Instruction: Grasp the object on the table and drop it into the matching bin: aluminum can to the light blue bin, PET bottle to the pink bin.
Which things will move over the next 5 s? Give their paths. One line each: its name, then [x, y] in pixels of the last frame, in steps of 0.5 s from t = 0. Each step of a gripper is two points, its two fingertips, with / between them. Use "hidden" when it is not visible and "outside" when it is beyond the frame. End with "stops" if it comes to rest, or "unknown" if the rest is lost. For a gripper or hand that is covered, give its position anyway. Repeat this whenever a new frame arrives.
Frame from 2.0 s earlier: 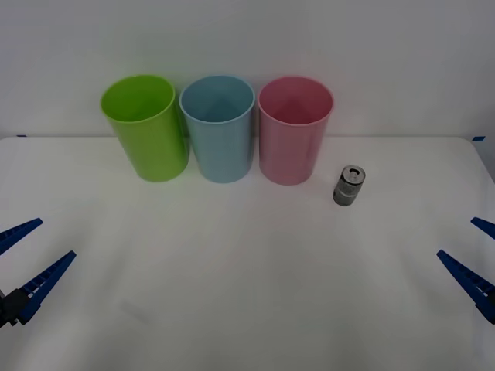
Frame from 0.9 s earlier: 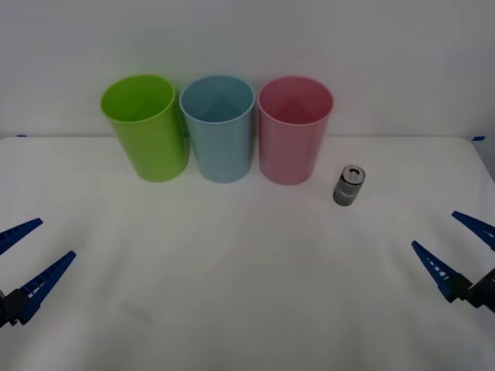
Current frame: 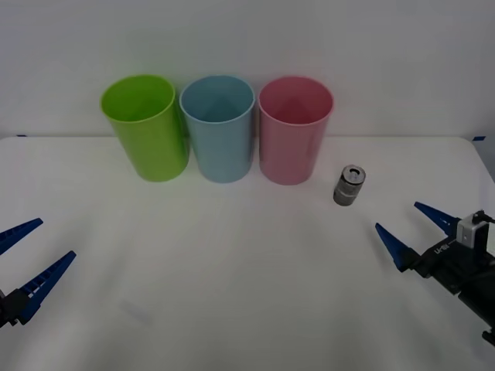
aluminum can: [349, 185] [349, 185] [349, 185] [349, 185] [349, 185] [349, 185] [351, 185] [355, 185] [360, 185] [371, 188] [373, 176]
robot's right gripper: [379, 224]/[415, 205] [360, 211]/[394, 195] [349, 204]/[383, 189] [340, 196]/[373, 183] [331, 188]/[365, 175] [328, 187]/[362, 175] [338, 182]/[350, 178] [343, 179]/[344, 178] [351, 178]/[353, 177] [360, 180]/[361, 179] [359, 165]/[360, 164]

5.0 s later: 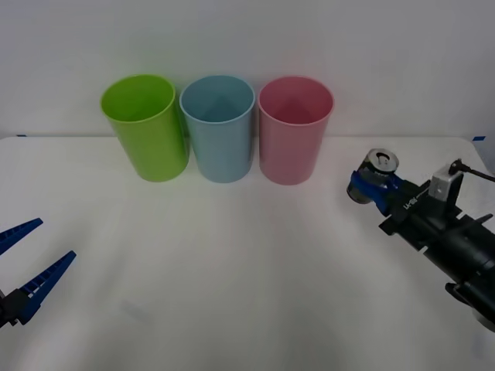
aluminum can: [373, 176] [368, 144] [344, 107] [308, 82] [274, 66] [243, 55] [223, 54] [216, 59] hidden hidden hidden
robot's right gripper: [359, 165]/[360, 164] [353, 131]/[355, 130] [329, 97]/[331, 96] [290, 72]/[292, 71] [255, 56]/[256, 55] [227, 48]/[228, 47] [204, 48]/[206, 47] [202, 49]/[206, 47] [188, 57]/[223, 36] [199, 60]/[235, 39] [215, 66]/[247, 43]

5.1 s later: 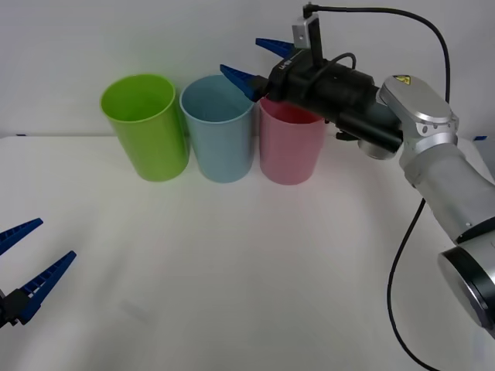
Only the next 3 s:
robot's right gripper: [221, 64]/[253, 41] [256, 80]/[287, 52] [303, 120]/[334, 90] [345, 165]/[378, 134] [375, 211]/[412, 179] [394, 252]/[433, 216] [410, 286]/[450, 248]

